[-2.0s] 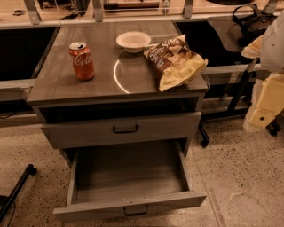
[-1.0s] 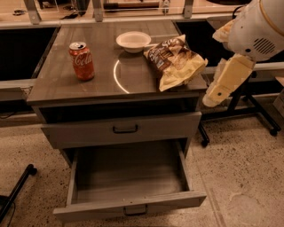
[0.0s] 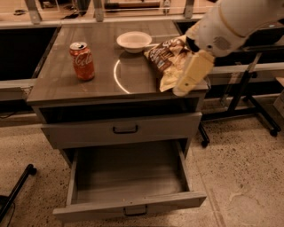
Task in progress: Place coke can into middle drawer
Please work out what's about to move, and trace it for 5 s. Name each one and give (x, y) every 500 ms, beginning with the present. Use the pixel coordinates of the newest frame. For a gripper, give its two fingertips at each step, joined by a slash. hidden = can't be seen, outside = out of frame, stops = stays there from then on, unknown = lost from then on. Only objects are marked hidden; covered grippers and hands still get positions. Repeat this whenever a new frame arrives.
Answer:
robot gripper: (177, 93)/(186, 34) (152, 83)/(168, 31) (135, 77)/(154, 28) (132, 76)/(151, 28) (122, 74)/(142, 29) (109, 72)/(129, 30) (96, 70)/(117, 32) (89, 69)/(110, 33) (82, 68)/(104, 35) (74, 70)/(97, 37) (68, 70)/(91, 39)

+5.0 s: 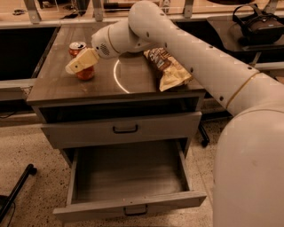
red Coca-Cola can: (82, 62) (81, 62) (76, 63) (81, 57) (82, 62) (83, 72) (83, 82) (88, 106) (92, 120) (96, 131) (101, 142)
robot gripper: (68, 70)/(91, 39) (64, 65)/(82, 42) (65, 58)/(75, 44) (69, 54)/(78, 36) (71, 60)/(79, 40) (71, 71)/(79, 50) (71, 82)/(79, 60) (76, 107)/(84, 85) (81, 122)/(88, 101) (86, 132)/(93, 112) (91, 144)/(97, 124)

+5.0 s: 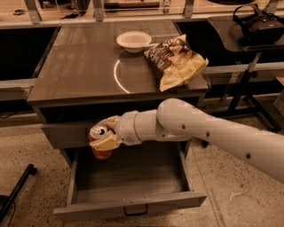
red Coca-Cola can: (101, 142) (106, 151) (110, 161) (114, 168) (115, 169) (116, 170) (117, 172) (117, 173) (117, 173) (118, 171) (119, 171)
robot gripper: (91, 144)/(97, 124) (96, 154)/(103, 134) (102, 164)/(108, 145) (106, 171)/(113, 153) (107, 172)/(114, 154) (109, 174)/(115, 156) (110, 176)/(115, 158) (110, 177)/(116, 160) (110, 178)/(115, 161) (111, 175)/(118, 158) (116, 182)/(129, 153)

